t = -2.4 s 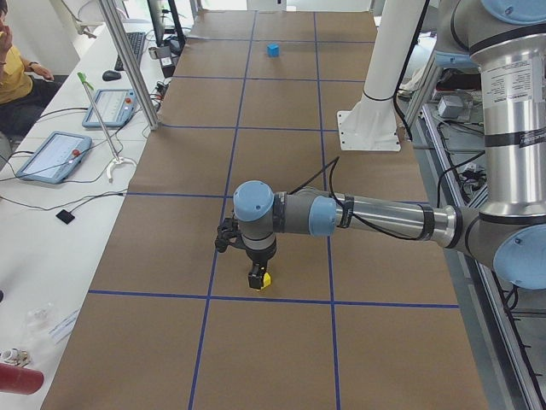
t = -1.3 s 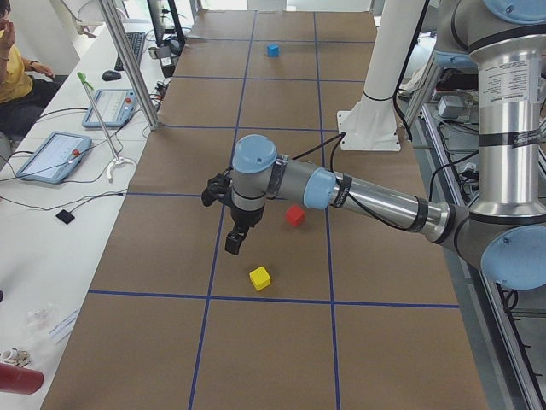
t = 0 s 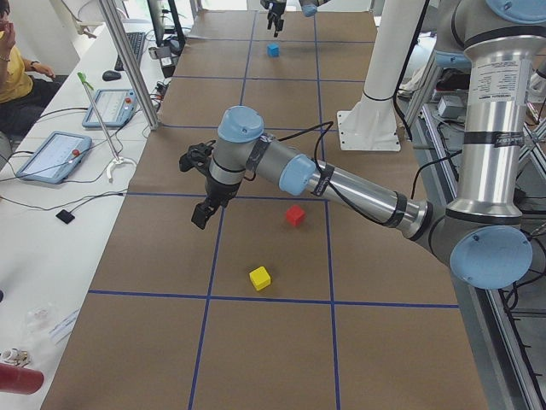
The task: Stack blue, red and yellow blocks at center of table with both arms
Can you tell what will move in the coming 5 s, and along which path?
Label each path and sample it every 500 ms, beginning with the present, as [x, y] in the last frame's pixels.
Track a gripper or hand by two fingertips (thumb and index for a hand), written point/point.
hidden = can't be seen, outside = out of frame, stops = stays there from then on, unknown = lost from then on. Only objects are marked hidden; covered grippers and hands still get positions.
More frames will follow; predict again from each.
blue block: [273, 50] [273, 50] [273, 50] [269, 52] [257, 59] [247, 72] [251, 99] [260, 120] [261, 124] stops
human hand on the left: [5, 29]/[4, 20] [8, 33]/[9, 24] [11, 37]/[14, 28] [15, 39]/[19, 32] [18, 35]/[26, 38] [11, 30]/[16, 30] [3, 27]/[2, 19] stops
human hand on the right: [47, 73]/[54, 78] [47, 72]/[54, 77] [48, 72]/[54, 77] [46, 72]/[53, 78] [42, 74]/[48, 80] [42, 86]/[49, 92] [45, 97]/[53, 102] stops
robot's left gripper: [201, 227]/[222, 207] [201, 226]/[222, 207] [202, 228]/[223, 208] [203, 228]/[224, 208] [203, 229]/[224, 209] [203, 230]/[224, 210] [202, 234]/[222, 213] [203, 238]/[223, 217] [204, 239]/[225, 218] [204, 238]/[224, 217] [207, 220]/[228, 202]
robot's right gripper: [275, 39]/[270, 32] [280, 47]/[274, 40] [279, 54]/[273, 47] [275, 58]/[271, 53] [262, 61]/[260, 58] [245, 77]/[245, 74] [251, 106]/[252, 100] [260, 128]/[261, 121] [262, 130]/[263, 122] [249, 118]/[252, 107] [224, 63]/[226, 54]

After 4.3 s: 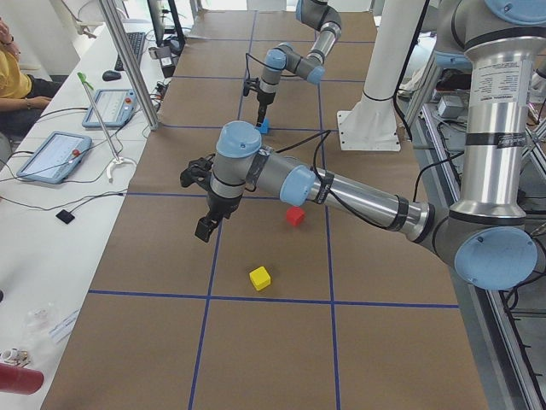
red block: [295, 215] [295, 215] [295, 215] [295, 215] [295, 215] [295, 215] [295, 215] [283, 184] [268, 145] [259, 120] [259, 117]
human hand on the left: [2, 29]/[1, 20] [2, 29]/[1, 20] [6, 30]/[7, 24] [14, 33]/[21, 34] [16, 42]/[25, 45] [16, 51]/[24, 56] [15, 61]/[24, 66] outside outside outside outside
robot's left gripper: [204, 239]/[225, 218] [202, 228]/[224, 209] [228, 210]/[244, 192] [264, 216]/[280, 200] [281, 218]/[296, 204] [286, 222]/[301, 208] [289, 221]/[301, 210] [286, 201]/[295, 193] [264, 157]/[269, 148] [254, 115]/[256, 107] [252, 113]/[255, 105]
robot's right gripper: [258, 127]/[260, 116] [229, 87]/[233, 77] [225, 33]/[225, 25] [239, 7]/[236, 1] [242, 5]/outside [243, 5]/outside [243, 5]/outside [243, 6]/outside [248, 8]/[246, 1] stops

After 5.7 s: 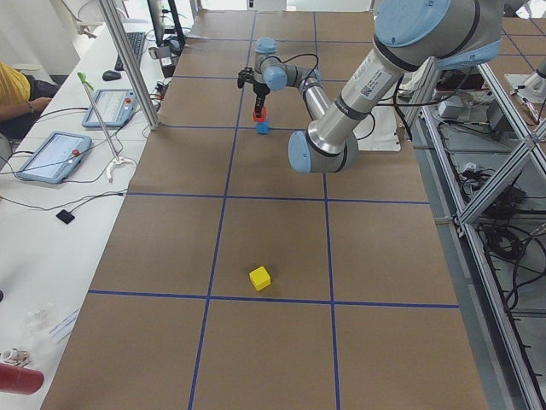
human hand on the right: [45, 99]/[52, 102] outside outside outside outside outside outside outside outside [24, 69]/[19, 64] [26, 73]/[22, 67]
robot's left gripper: [258, 118]/[260, 111] [262, 119]/[264, 112] [262, 121]/[264, 113] [262, 120]/[264, 113] [262, 121]/[263, 113] [261, 121]/[263, 112] [254, 119]/[260, 106] [242, 160]/[253, 145] [247, 225]/[254, 203] [243, 261]/[253, 239] [257, 266]/[270, 243]

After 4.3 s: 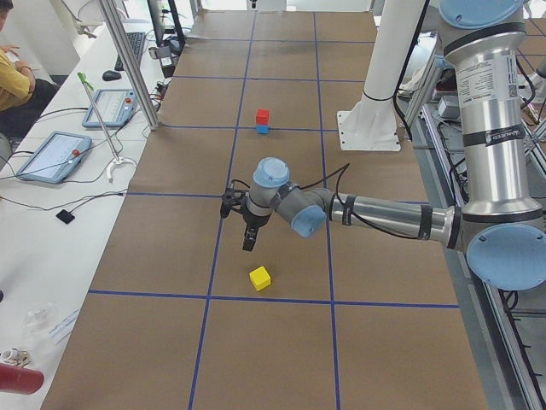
yellow block: [260, 278] [260, 278] [260, 278] [260, 278] [260, 278] [260, 278] [256, 267] [245, 232] [234, 196] [236, 163] [245, 132]
human hand on the left: [15, 54]/[20, 47] outside outside outside outside outside outside outside [3, 36]/[1, 28] [3, 34]/[1, 26] [3, 30]/[1, 22]
human hand on the right: [23, 68]/[18, 62] [25, 71]/[21, 66] [27, 74]/[23, 69] [28, 75]/[23, 70] [29, 76]/[24, 71] [30, 76]/[24, 72] [32, 79]/[28, 75] [39, 87]/[40, 86] [45, 95]/[51, 96] [48, 97]/[56, 99] [49, 95]/[57, 98]
robot's left gripper: [245, 250]/[250, 226] [252, 264]/[266, 242] [254, 274]/[268, 252] [249, 275]/[269, 259] [247, 282]/[270, 268] [248, 284]/[270, 271] [249, 285]/[270, 272] [253, 270]/[265, 262] [238, 213]/[244, 200] [225, 147]/[227, 135] [245, 109]/[246, 100]

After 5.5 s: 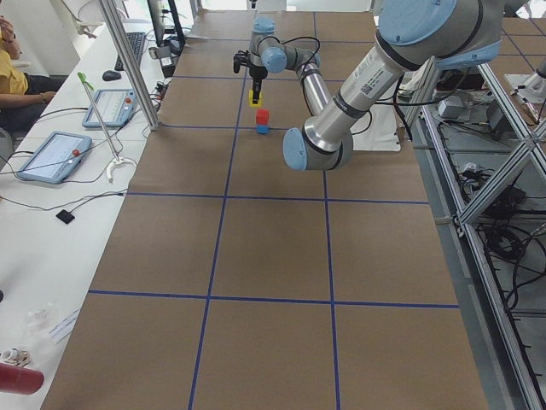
yellow block: [255, 98] [257, 103] [259, 107] [261, 107] [261, 108] [262, 108] [262, 108] [262, 108] [262, 108] hidden hidden
human hand on the left: [3, 26]/[2, 18] [6, 29]/[2, 21] [8, 31]/[2, 24] [8, 30]/[2, 23] [9, 32]/[3, 25] [11, 34]/[5, 27] [18, 41]/[14, 37] [32, 60]/[37, 62] [40, 73]/[49, 78] [39, 77]/[49, 82] [40, 81]/[49, 85]
human hand on the right: [49, 94]/[57, 97] [49, 96]/[56, 99] [48, 98]/[55, 101] [48, 98]/[55, 101] [48, 97]/[55, 100] [48, 96]/[55, 99] [47, 90]/[54, 94] [44, 75]/[49, 80] [42, 68]/[47, 74] [42, 70]/[47, 77] [36, 63]/[38, 67]
robot's left gripper: [255, 105]/[256, 97] [258, 112]/[259, 105] [259, 113]/[260, 105] [260, 113]/[261, 106] [259, 113]/[262, 105] [259, 113]/[262, 105] [260, 113]/[263, 106] [260, 112]/[266, 100] [257, 109]/[265, 96] [223, 151]/[238, 135] [210, 234]/[229, 210]

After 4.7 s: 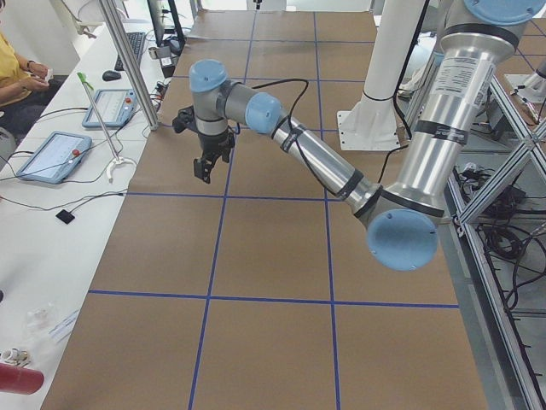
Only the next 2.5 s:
human hand on the right: [43, 71]/[47, 78] [30, 56]/[30, 58] [17, 42]/[13, 38] [11, 33]/[6, 26] [18, 37]/[20, 31] [25, 41]/[35, 36]
robot's left gripper: [207, 185]/[225, 166] [218, 264]/[236, 237] [249, 304]/[257, 272] [274, 314]/[274, 281] [277, 320]/[275, 287] [270, 310]/[270, 277]
robot's right gripper: [259, 12]/[256, 5] [259, 10]/[256, 3] [258, 10]/[256, 3] [261, 10]/[259, 4] [265, 9]/[264, 2] [272, 7]/outside

